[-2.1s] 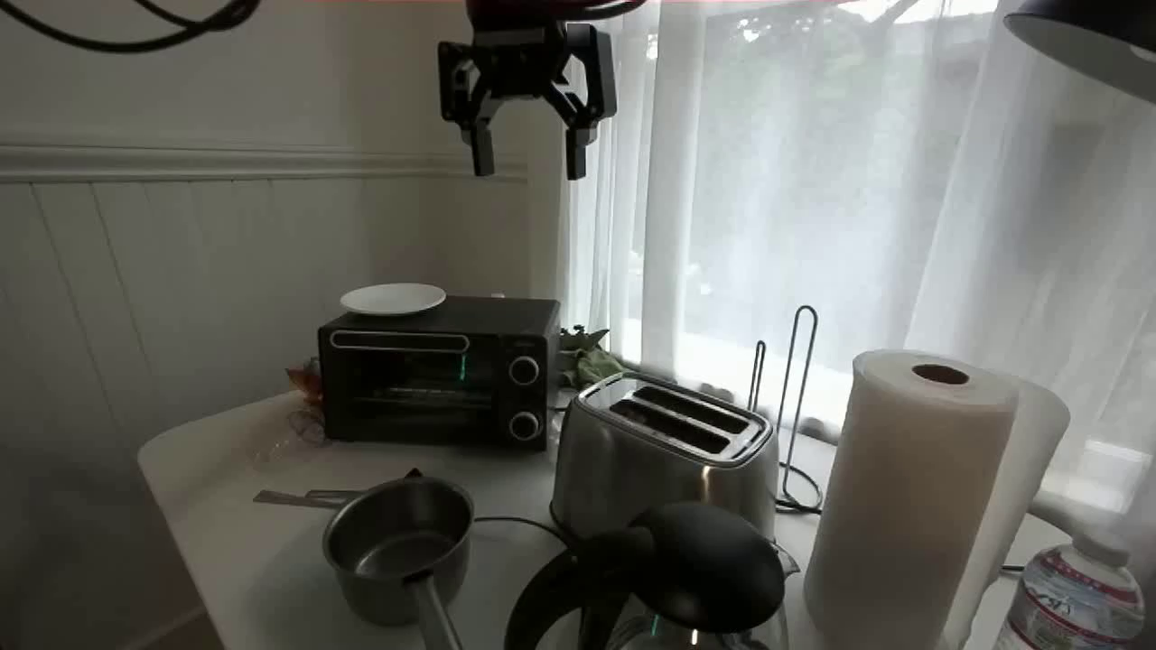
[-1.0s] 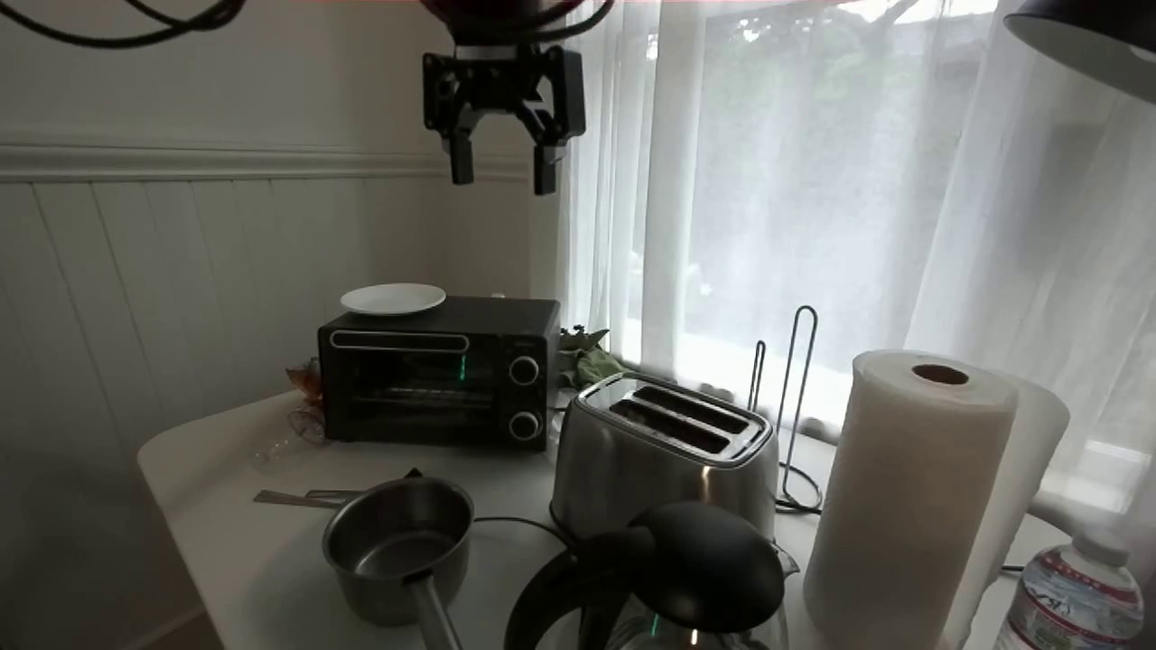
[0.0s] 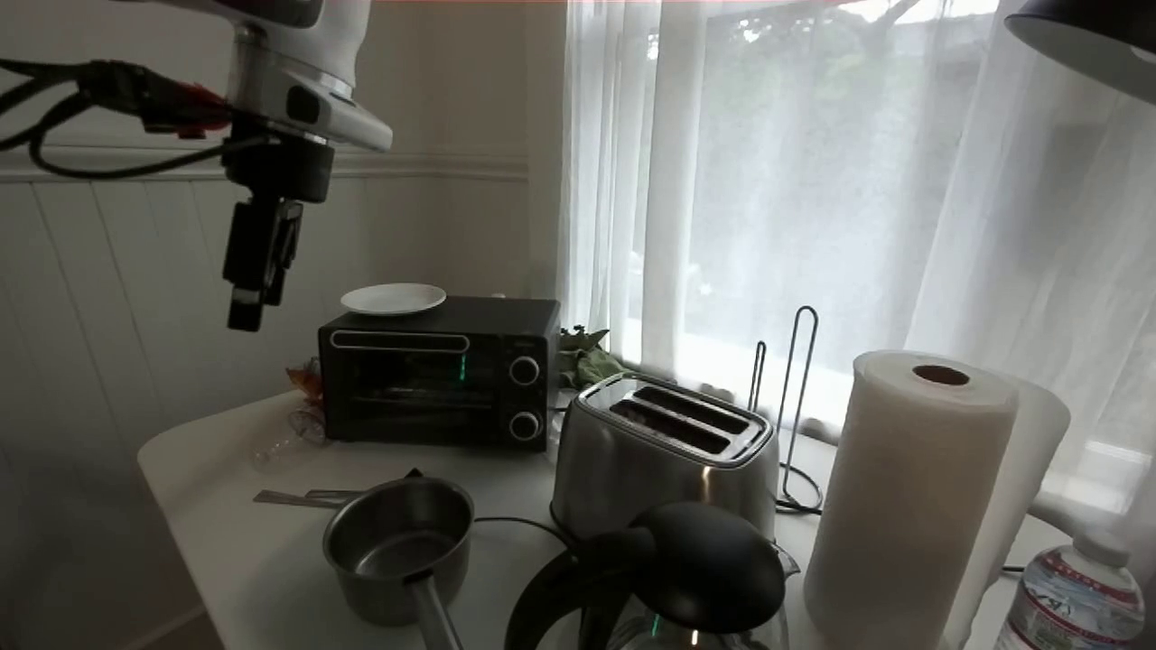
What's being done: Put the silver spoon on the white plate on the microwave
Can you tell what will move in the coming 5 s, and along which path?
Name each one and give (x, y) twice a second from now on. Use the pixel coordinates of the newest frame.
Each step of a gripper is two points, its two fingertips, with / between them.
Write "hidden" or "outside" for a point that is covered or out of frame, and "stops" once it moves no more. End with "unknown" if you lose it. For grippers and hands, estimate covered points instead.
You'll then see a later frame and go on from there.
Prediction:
gripper: (246, 328)/(269, 306) (224, 365)/(248, 334) (224, 367)/(249, 336) (214, 409)/(250, 376) (262, 425)/(298, 391) (311, 446)/(344, 411) (320, 466)/(348, 432) (338, 482)/(357, 457) (347, 488)/(362, 466) (357, 495)/(371, 475) (360, 497)/(371, 482)

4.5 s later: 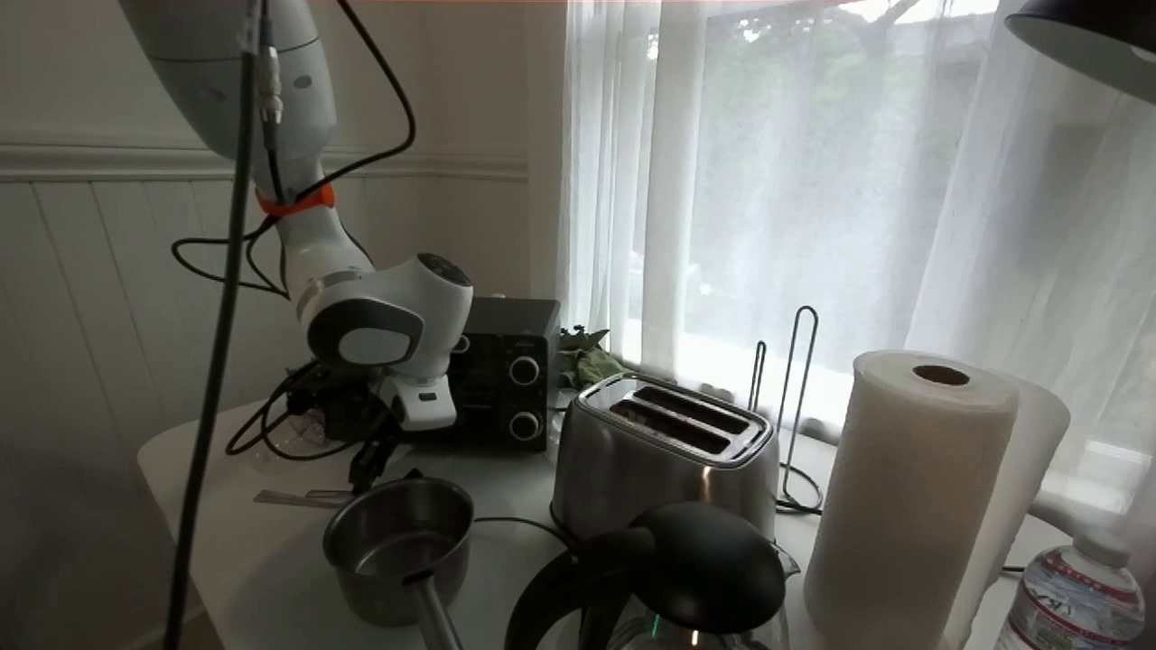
silver spoon: (365, 493) (362, 481) (358, 470) (343, 446) (258, 367) (145, 285) (160, 267) (174, 249) (222, 244) (300, 261) (348, 279)
gripper: (357, 496)/(372, 476) (360, 497)/(370, 483) (366, 483)/(368, 480) (347, 458)/(349, 455) (260, 367)/(263, 365) (124, 277)/(125, 276) (126, 241)/(126, 239) (137, 243)/(138, 241) (230, 243)/(230, 242) (306, 264)/(306, 262) (355, 284)/(355, 282)

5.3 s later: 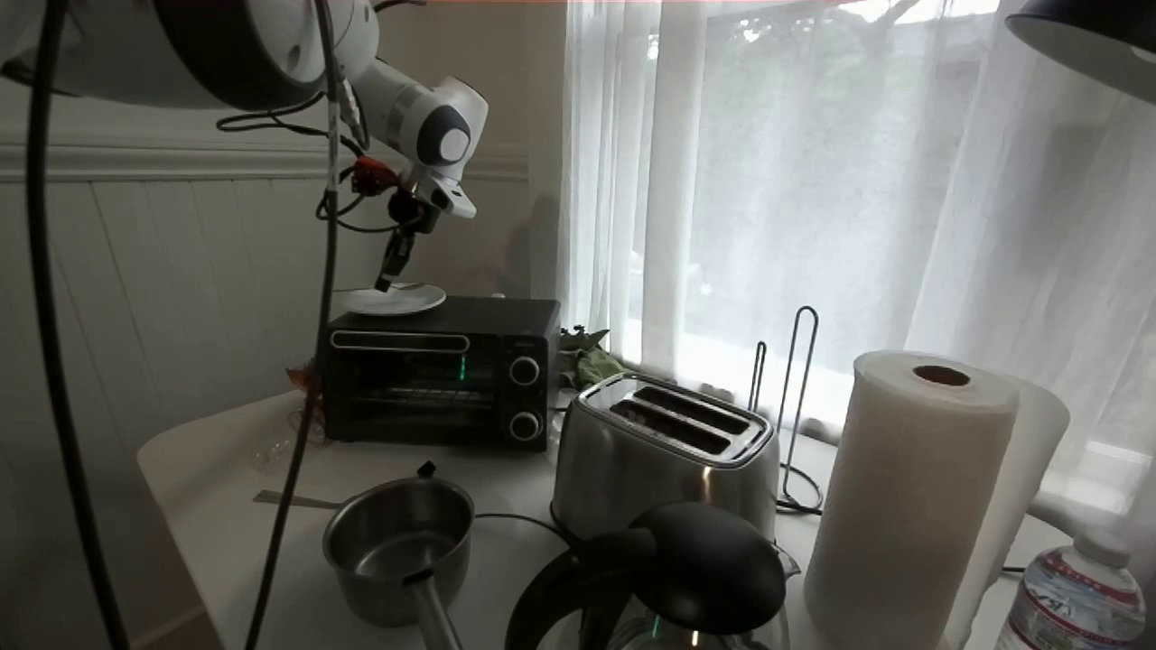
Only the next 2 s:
gripper: (380, 292)/(380, 290) (382, 299)/(382, 297) (382, 291)/(383, 282) (380, 235)/(373, 220) (389, 196)/(362, 180)

